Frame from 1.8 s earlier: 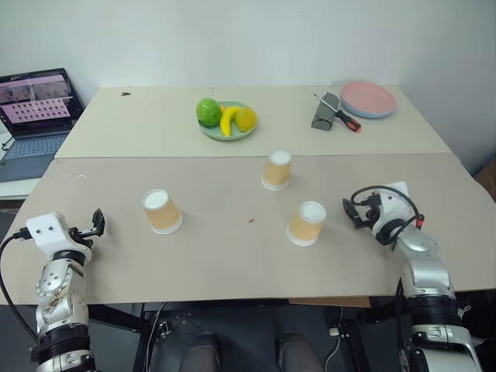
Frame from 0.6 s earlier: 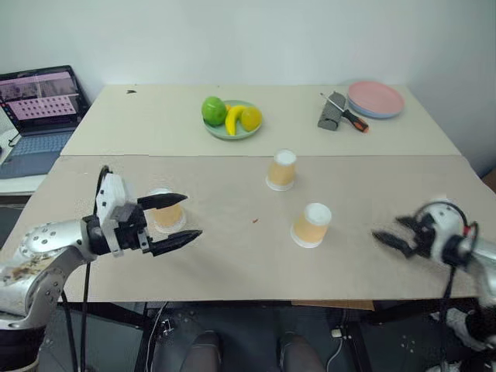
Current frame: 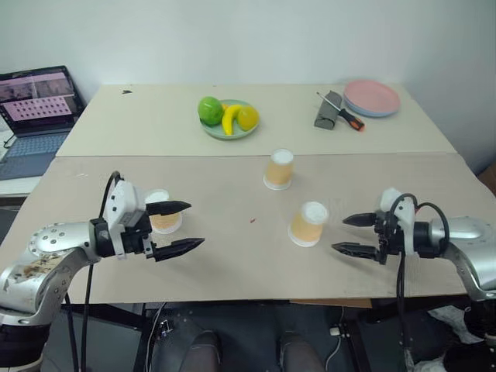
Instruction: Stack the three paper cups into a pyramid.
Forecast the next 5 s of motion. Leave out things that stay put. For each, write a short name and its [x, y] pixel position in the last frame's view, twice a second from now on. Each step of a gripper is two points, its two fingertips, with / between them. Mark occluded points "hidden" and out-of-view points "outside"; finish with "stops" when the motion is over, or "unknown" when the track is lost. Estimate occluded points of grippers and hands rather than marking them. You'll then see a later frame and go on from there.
tan paper cup: [308, 224] [305, 222] [302, 222] [295, 214] [277, 209] [244, 210] [237, 207] [237, 207] [236, 208] stops
tan paper cup: [278, 170] [274, 169] [274, 169] [274, 169] [274, 169] hidden [274, 169] [274, 169] [273, 168] [270, 168] [266, 166]
left gripper: [205, 239]/[192, 205] [204, 244]/[191, 210] [203, 246]/[190, 212] [202, 247]/[189, 214] [201, 249]/[188, 215] [202, 249]/[188, 215] [203, 247]/[188, 215] [204, 246]/[189, 213] [204, 244]/[189, 211] stops
right gripper: [331, 246]/[342, 222] [312, 237]/[323, 209] [301, 228]/[311, 200] [294, 219]/[304, 192] [277, 214]/[286, 188] [242, 215]/[245, 187] [233, 206]/[236, 180] [250, 192]/[258, 167] [273, 186]/[292, 169] [281, 176]/[304, 164] [264, 164]/[285, 153]

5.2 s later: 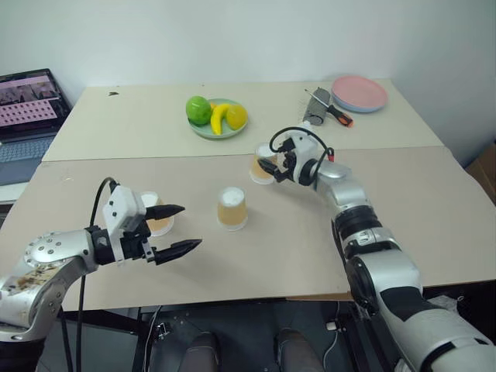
tan paper cup: [263, 164] [260, 166] [277, 161] [293, 167] [282, 186] [270, 205] [265, 213] [258, 212] [261, 215] [264, 215] [267, 215]
tan paper cup: [155, 214] [155, 214] [156, 213] [157, 213] [157, 213] [157, 213] [157, 213] [157, 213] [157, 213] [160, 212] [165, 209]
left gripper: [202, 239]/[185, 208] [201, 239]/[184, 208] [201, 239]/[184, 208] [202, 238]/[184, 207] [203, 238]/[186, 207] [204, 238]/[187, 207] [201, 236]/[185, 205] [201, 237]/[185, 206] [200, 234]/[182, 204] [184, 220]/[155, 206] [173, 213]/[137, 217]
right gripper: [257, 160]/[277, 149] [245, 160]/[264, 146] [265, 149]/[282, 138] [282, 155]/[294, 141] [271, 177]/[279, 160] [260, 199]/[264, 178] [254, 207]/[258, 188] [246, 205]/[251, 184] [248, 201]/[256, 173] [278, 192]/[288, 162] [300, 193]/[315, 167]

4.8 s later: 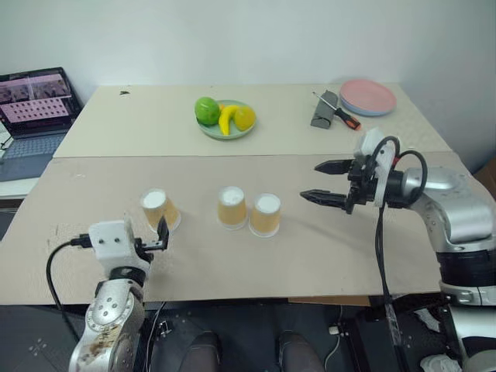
tan paper cup: [161, 211] [170, 206] [172, 204] [174, 202] [175, 185] [225, 123] [260, 131] [259, 168] [256, 176] [253, 181] [251, 181]
left gripper: [164, 215]/[127, 221] [188, 208]/[151, 212] [186, 196]/[153, 201] [183, 184]/[155, 189] [183, 168]/[154, 173] [232, 102]/[205, 93] [268, 115]/[254, 94] [269, 158]/[262, 134] [267, 169]/[260, 145] [263, 175]/[257, 151] [261, 176]/[255, 152]
right gripper: [299, 194]/[314, 168] [301, 191]/[318, 166] [302, 191]/[319, 167] [303, 191]/[321, 167] [303, 191]/[321, 167] [303, 188]/[323, 165] [310, 189]/[334, 168] [314, 191]/[340, 172] [313, 191]/[338, 171] [307, 193]/[330, 172] [303, 197]/[323, 174]

